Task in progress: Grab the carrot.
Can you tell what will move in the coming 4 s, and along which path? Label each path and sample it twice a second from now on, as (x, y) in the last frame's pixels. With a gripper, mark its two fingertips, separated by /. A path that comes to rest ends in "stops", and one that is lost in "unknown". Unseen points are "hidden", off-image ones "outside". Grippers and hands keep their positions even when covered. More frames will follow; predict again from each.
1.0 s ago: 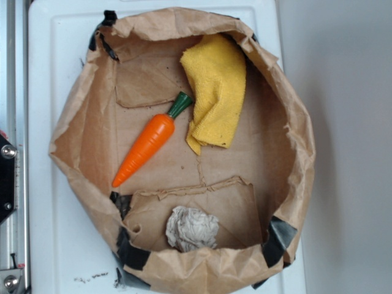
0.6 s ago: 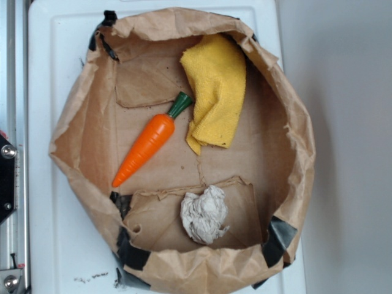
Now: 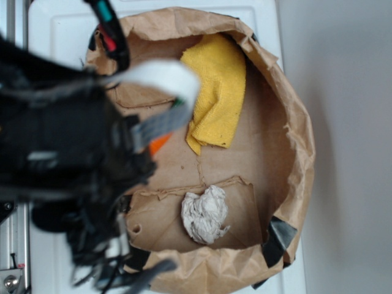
orange toy carrot: (151, 138) (151, 138) (151, 138) (151, 138) (151, 138) (151, 136) (151, 135) (141, 137) (124, 142)
black robot gripper: (113, 135)/(126, 199) (99, 94)/(108, 158) (96, 86)/(104, 150) (144, 90)/(153, 153) (169, 96)/(179, 153) (159, 106)/(171, 150) (149, 117)/(164, 146) (135, 123)/(150, 148) (118, 127)/(133, 153)

